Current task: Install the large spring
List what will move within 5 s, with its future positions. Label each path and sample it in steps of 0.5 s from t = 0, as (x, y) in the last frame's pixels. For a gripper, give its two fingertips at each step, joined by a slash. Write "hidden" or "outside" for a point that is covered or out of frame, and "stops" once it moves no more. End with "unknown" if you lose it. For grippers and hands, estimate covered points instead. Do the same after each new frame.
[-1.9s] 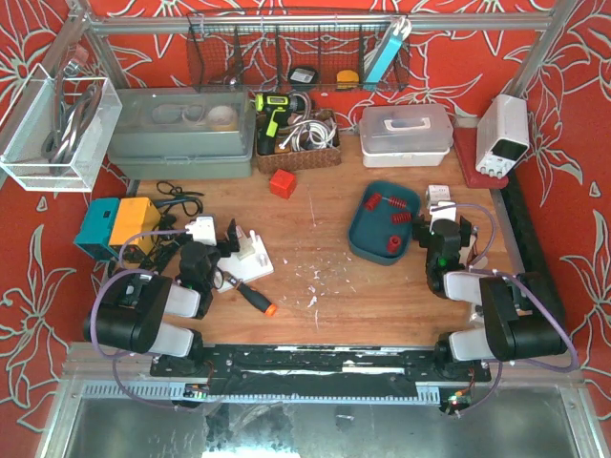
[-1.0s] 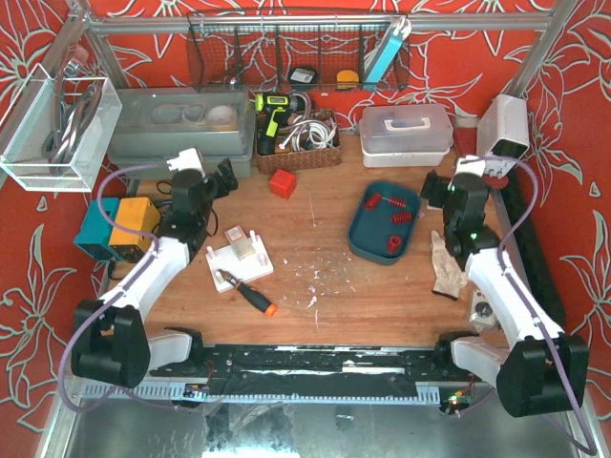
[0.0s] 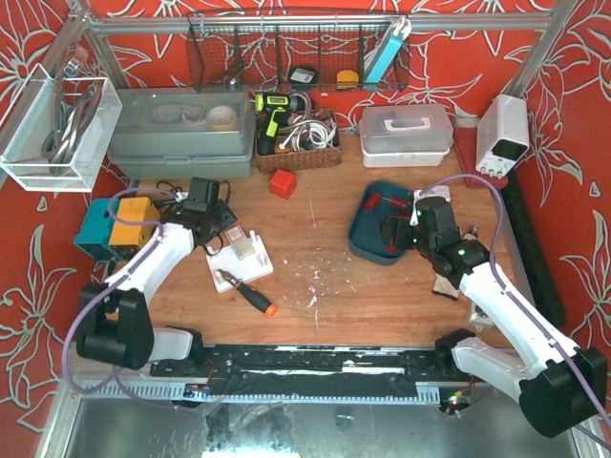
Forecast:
small staple box: (240, 242) (240, 242) (240, 242) (241, 241) (239, 211) (242, 204) (243, 206) hidden (243, 206) stops
robot's left gripper: (212, 226)/(229, 213) (213, 232)/(237, 218) (221, 237)/(244, 227) (228, 233)/(242, 225) (223, 196)/(237, 188) (225, 191)/(241, 183) (215, 197)/(237, 183) (219, 227)/(243, 209) (232, 277)/(255, 256) (240, 308)/(260, 291) (246, 311)/(263, 294)
robot's right gripper: (381, 223)/(416, 224) (381, 221)/(416, 223) (382, 220)/(418, 221) (383, 219)/(419, 220) (385, 218)/(420, 220) (386, 217)/(423, 219) (386, 217)/(422, 219) (381, 221)/(416, 222) (333, 242)/(361, 230) stops

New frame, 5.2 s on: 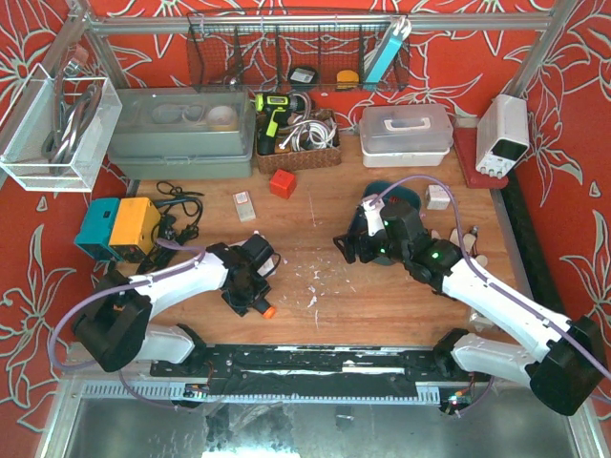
black and orange screwdriver: (249, 294) (250, 279) (272, 232) (307, 210) (314, 204) (310, 198) stops
robot's left gripper: (247, 310)/(262, 296) (247, 297)/(257, 287) (269, 232)/(281, 225) (307, 209)/(319, 211) (310, 204)/(321, 208) (301, 198)/(317, 202) (291, 183)/(325, 188) (273, 223)/(305, 228) (266, 225)/(296, 230) stops
robot's right gripper: (334, 240)/(364, 226) (338, 237)/(368, 223) (348, 231)/(381, 219) (372, 226)/(410, 221) (371, 225)/(409, 222) (369, 227)/(406, 224) (369, 225)/(406, 224) (385, 229)/(404, 228) (388, 234)/(406, 233) (384, 244)/(403, 242) (381, 242)/(393, 240)

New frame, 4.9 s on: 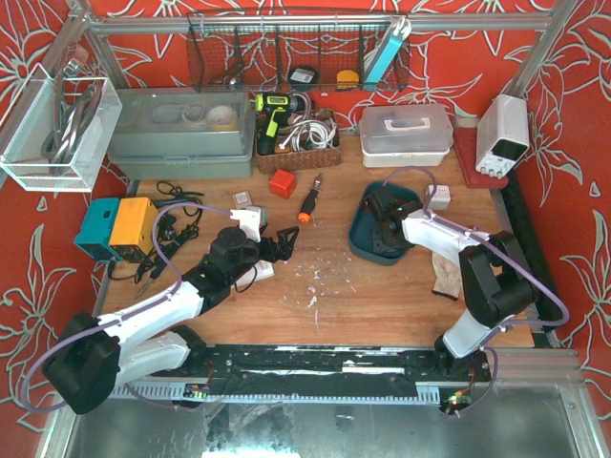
large red spring: hidden hidden hidden (348, 231) (333, 248) (329, 251) (330, 251) (329, 253) (327, 253) (327, 250) hidden
robot's left gripper: (267, 223)/(297, 229) (267, 222)/(297, 229) (274, 224)/(298, 233) (302, 238)/(318, 264) (324, 240)/(338, 267) (331, 246)/(336, 257) (329, 247)/(335, 258) (324, 248)/(330, 259) (323, 248)/(329, 259) (328, 243)/(335, 253) (331, 241)/(338, 251)
robot's right gripper: (384, 244)/(396, 243) (367, 235)/(377, 232) (364, 226)/(375, 222) (343, 237)/(352, 232) (329, 252)/(336, 247) (325, 256)/(333, 251) (325, 258)/(335, 250) (321, 257)/(335, 248) (318, 252)/(326, 247) (321, 250)/(330, 244) (323, 248)/(333, 243)

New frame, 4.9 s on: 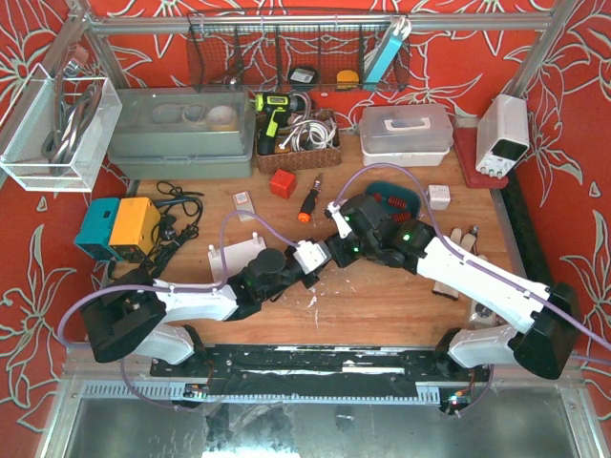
large red spring: hidden hidden (275, 235) (263, 246) (263, 250) (261, 252) (262, 251) (260, 248) (260, 251) (265, 258) (270, 267)
robot's left gripper: (330, 242)/(337, 252) (325, 240)/(333, 249) (276, 231)/(286, 235) (262, 244)/(272, 246) (262, 249)/(272, 252) (260, 250)/(270, 253) (262, 248)/(271, 251) (259, 246)/(269, 249) (259, 250)/(269, 252) (265, 257)/(275, 260) (267, 257)/(281, 261)
robot's right gripper: (322, 250)/(331, 244) (321, 243)/(343, 233) (346, 230)/(383, 222) (350, 229)/(388, 221) (354, 229)/(391, 221) (354, 231)/(391, 222) (352, 232)/(388, 222) (353, 232)/(389, 223) stops

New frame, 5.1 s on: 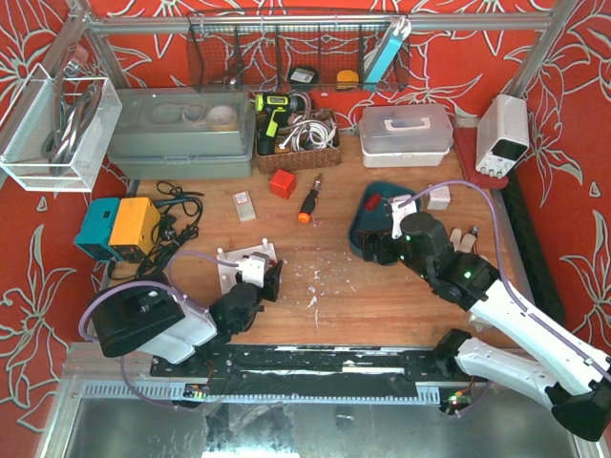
large red spring: (372, 201) (372, 201) (372, 201) (372, 201) (372, 201) hidden hidden hidden hidden (363, 212) (342, 221)
robot's left gripper: (266, 257)/(282, 262) (266, 250)/(287, 256) (257, 209)/(292, 215) (265, 235)/(296, 244) (266, 232)/(297, 241) (266, 232)/(297, 241) (265, 229)/(296, 238) (264, 230)/(296, 239) (261, 230)/(293, 237) (270, 231)/(295, 235) (285, 212)/(300, 213)
robot's right gripper: (358, 232)/(394, 222) (358, 232)/(394, 223) (377, 224)/(398, 225) (373, 219)/(385, 223) (366, 205)/(378, 210) (367, 205)/(379, 210) (369, 202)/(382, 206) (373, 205)/(383, 207) (379, 228)/(389, 229) (369, 217)/(380, 215) (336, 225)/(345, 218)

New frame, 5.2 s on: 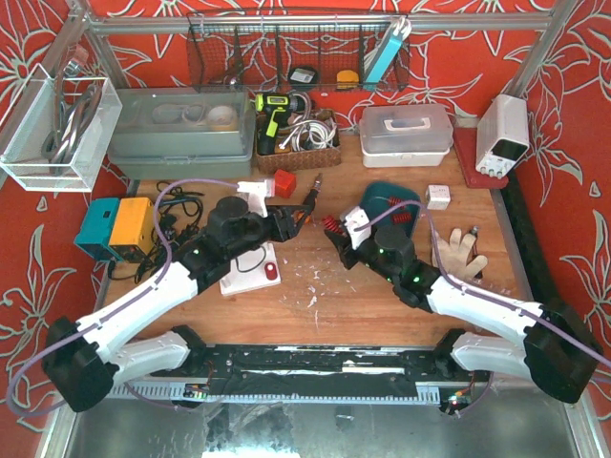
large red spring: (332, 225) (319, 234) (314, 233) (309, 233) hidden hidden hidden hidden (227, 283) (227, 283) hidden
robot's left gripper: (295, 209)/(310, 210) (313, 228)/(324, 228) (313, 229)/(320, 229) (270, 222)/(279, 221) (224, 246)/(234, 241) (211, 267)/(221, 261) (211, 271)/(221, 265) (210, 271)/(225, 264) (216, 255)/(238, 246) (263, 228)/(293, 229) (272, 236)/(301, 242)
robot's right gripper: (325, 231)/(334, 223) (313, 239)/(321, 229) (312, 240)/(320, 230) (323, 234)/(355, 210) (336, 230)/(372, 213) (338, 230)/(373, 214) (338, 230)/(373, 214) (339, 230)/(374, 213) (343, 228)/(379, 215) (369, 218)/(402, 221) (391, 211)/(405, 219)

